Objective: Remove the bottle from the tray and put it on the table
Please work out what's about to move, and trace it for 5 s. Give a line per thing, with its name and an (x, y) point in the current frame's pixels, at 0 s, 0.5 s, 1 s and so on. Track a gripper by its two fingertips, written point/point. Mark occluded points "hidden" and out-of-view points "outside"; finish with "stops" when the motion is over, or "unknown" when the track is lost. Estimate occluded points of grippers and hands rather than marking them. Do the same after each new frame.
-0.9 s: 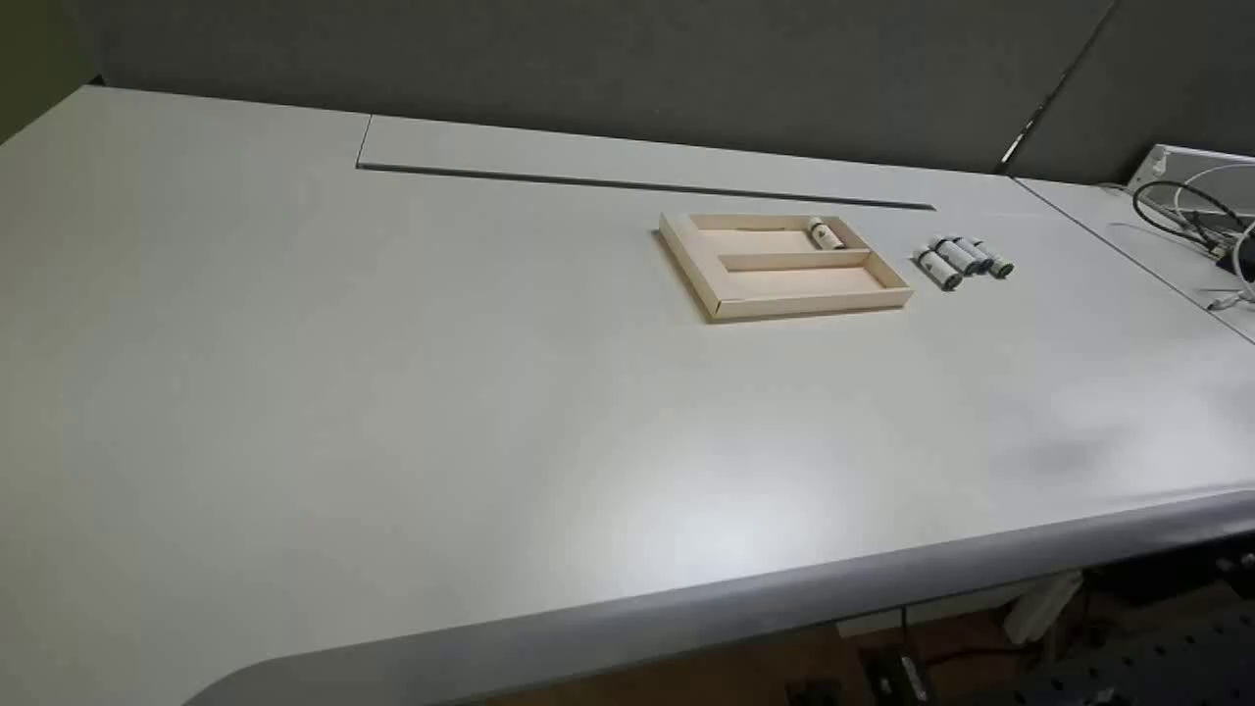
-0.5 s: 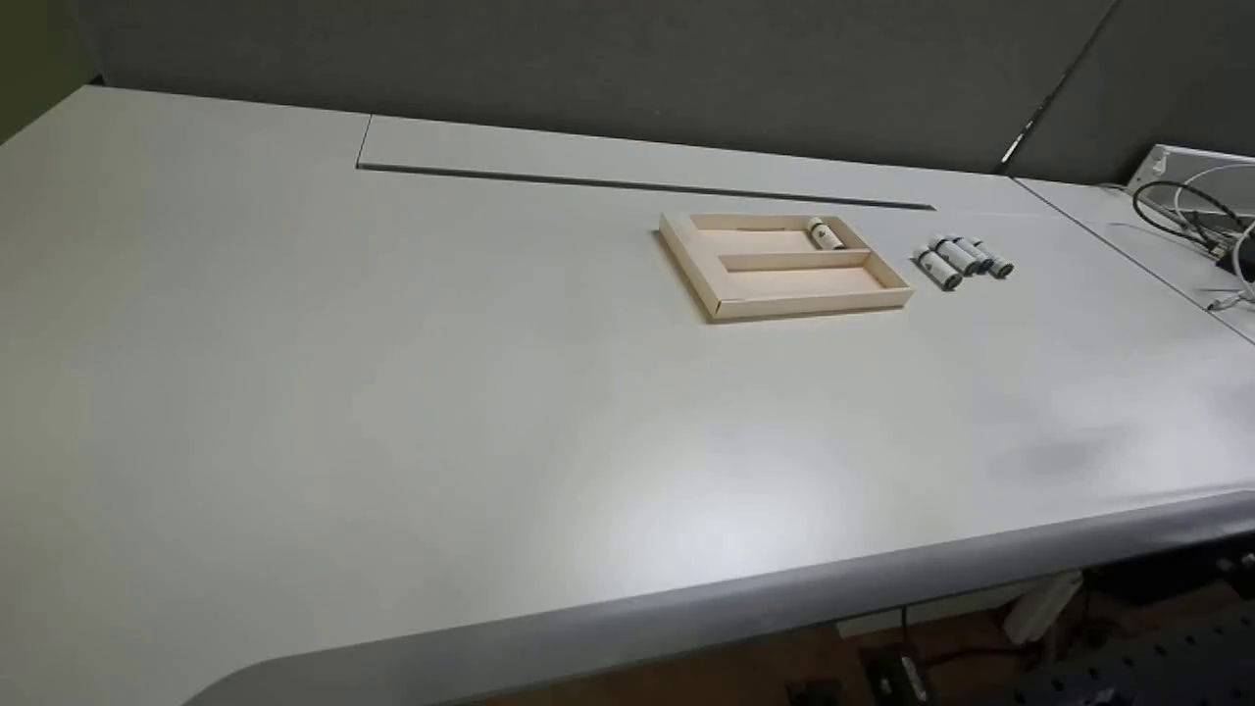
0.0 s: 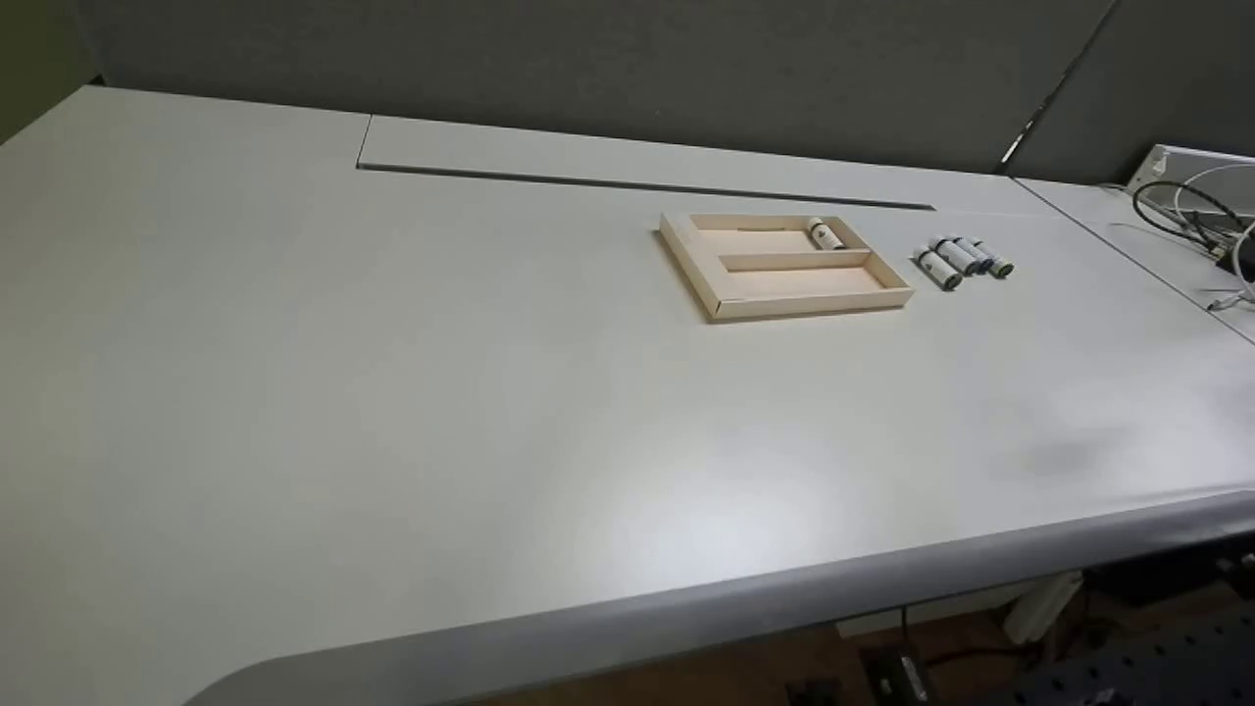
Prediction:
gripper: outside outside outside outside outside (995, 18)/(934, 8) (890, 100)/(836, 95) (865, 138)/(814, 136) (858, 174)/(810, 174) (858, 200)/(811, 202) (853, 211)/(806, 216)

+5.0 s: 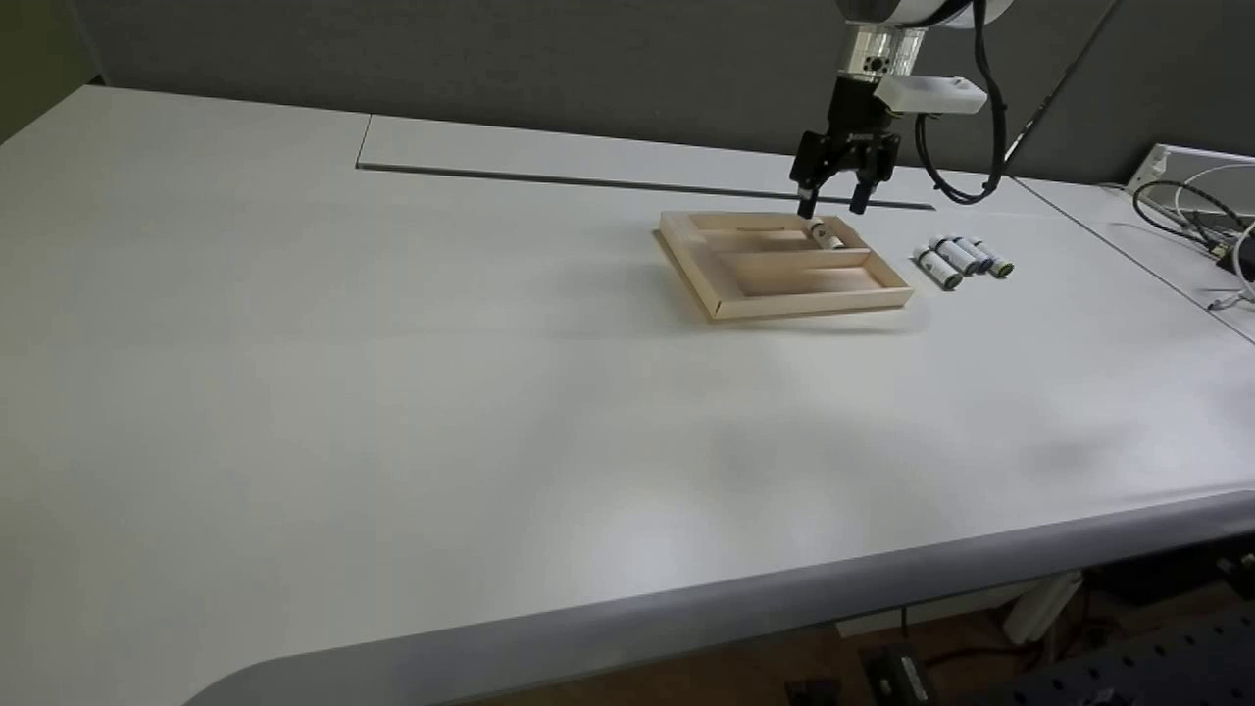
small white paint bottle: (824, 235) (821, 235) (819, 235) (824, 226) (861, 190) (894, 205) (916, 250) (942, 265) (954, 266) stops
small white paint bottle: (937, 269) (937, 269) (937, 269) (937, 269) (937, 269) (937, 269) (937, 269) (951, 265) (960, 263) stops
gripper: (853, 211)/(806, 216) (843, 224)/(797, 229) (832, 238)/(803, 241) (828, 237)/(814, 238) (871, 175)/(857, 175) (905, 206)/(891, 206) (926, 254)/(912, 254) (949, 269)/(934, 271) (967, 267)/(952, 269) (963, 265)/(948, 267) (963, 264)/(942, 268)

